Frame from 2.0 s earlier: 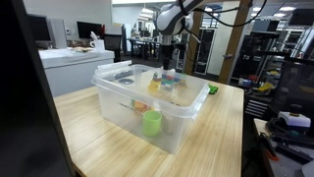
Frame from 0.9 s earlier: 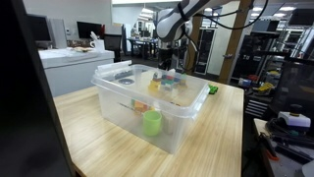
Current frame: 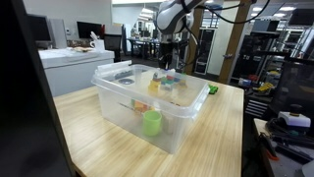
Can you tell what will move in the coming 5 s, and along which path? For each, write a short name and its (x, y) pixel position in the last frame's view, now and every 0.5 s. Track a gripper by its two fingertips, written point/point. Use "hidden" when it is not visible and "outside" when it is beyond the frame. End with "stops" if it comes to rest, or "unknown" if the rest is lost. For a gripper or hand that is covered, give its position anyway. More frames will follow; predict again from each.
blue and white block stack: (163, 73) (161, 68) (159, 63) (156, 60) (156, 80) (156, 99) (156, 108) stops
gripper: (166, 72)/(164, 74) (160, 51)/(157, 52) (147, 50)/(146, 50) (158, 68)/(161, 69) (161, 68)/(173, 68) (162, 58)/(167, 59) (169, 63)/(168, 67) (175, 69)/(172, 74) (177, 73)/(175, 77) stops

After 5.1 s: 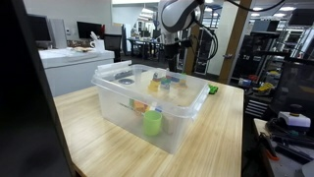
red, green and checkered block stack: (167, 80) (167, 80) (167, 80) (166, 77) (158, 46) (149, 40) (155, 83) (153, 106) stops
gripper: (175, 73)/(174, 78) (172, 73)/(172, 79) (170, 76)/(171, 81) (171, 77)/(171, 80) (160, 42)/(161, 43) (151, 40)/(154, 40) (156, 57)/(165, 56) (154, 51)/(163, 51) (163, 63)/(164, 67) (161, 68)/(157, 72) (159, 69)/(153, 74)

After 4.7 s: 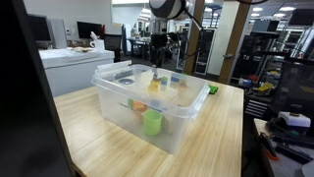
red, green and checkered block stack: (153, 106) (153, 106) (153, 106) (153, 106) (153, 106) (153, 106) (153, 106) (152, 106) (149, 108) (146, 109) (146, 109)
yellow and brown block stack: (155, 83) (155, 83) (154, 83) (154, 84) (152, 80) (144, 57) (138, 35) (156, 52) (164, 81) (170, 101) (170, 101)
orange and white block stack: (139, 111) (139, 111) (139, 111) (139, 111) (139, 111) (139, 111) (139, 111) (139, 112) (136, 117) (134, 121) (134, 121)
gripper: (160, 68)/(155, 72) (161, 72)/(154, 76) (163, 78)/(157, 83) (163, 81)/(158, 85) (161, 82)/(159, 84) (152, 59)/(149, 61) (146, 38)/(145, 37) (165, 55)/(169, 53) (163, 54)/(174, 49) (165, 52)/(171, 52) (175, 65)/(179, 68)

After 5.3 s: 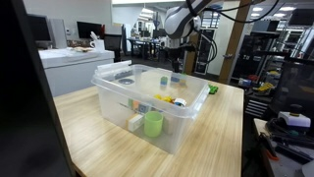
small green and blue block stack: (164, 81) (164, 81) (164, 81) (164, 80) (163, 78) (151, 56) (141, 38) (157, 102) (149, 117) (146, 120) (146, 120)
gripper: (175, 74)/(176, 78) (170, 80)/(171, 85) (168, 80)/(168, 86) (165, 81)/(164, 86) (167, 82)/(167, 84) (152, 60)/(151, 62) (142, 45)/(143, 46) (163, 60)/(174, 58) (159, 52)/(172, 51) (169, 57)/(174, 60) (181, 70)/(186, 75)

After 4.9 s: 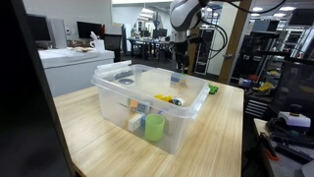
green and yellow-orange block stack: (183, 81) (183, 81) (181, 80) (179, 79) (163, 59) (151, 47) (161, 90) (162, 100) (162, 103) stops
gripper: (180, 69)/(185, 73) (185, 77)/(191, 81) (184, 81)/(189, 85) (179, 79)/(181, 80) (163, 58)/(164, 59) (150, 45)/(154, 45) (155, 59)/(164, 59) (156, 56)/(167, 56) (165, 58)/(166, 60) (172, 65)/(169, 69) (183, 73)/(176, 78)

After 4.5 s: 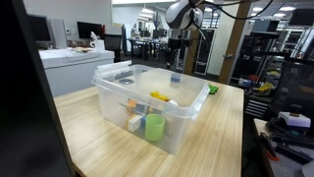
dark blue block: (175, 78) (175, 78) (175, 78) (172, 75) (156, 62) (140, 48) (144, 66) (153, 91) (156, 99) stops
gripper: (172, 65)/(168, 69) (183, 72)/(176, 77) (181, 78)/(176, 82) (177, 76)/(174, 79) (155, 51)/(152, 54) (141, 49)/(139, 50) (157, 64)/(163, 63) (164, 62)/(178, 61) (173, 58)/(184, 58) (184, 61)/(194, 62) (185, 64)/(196, 67)

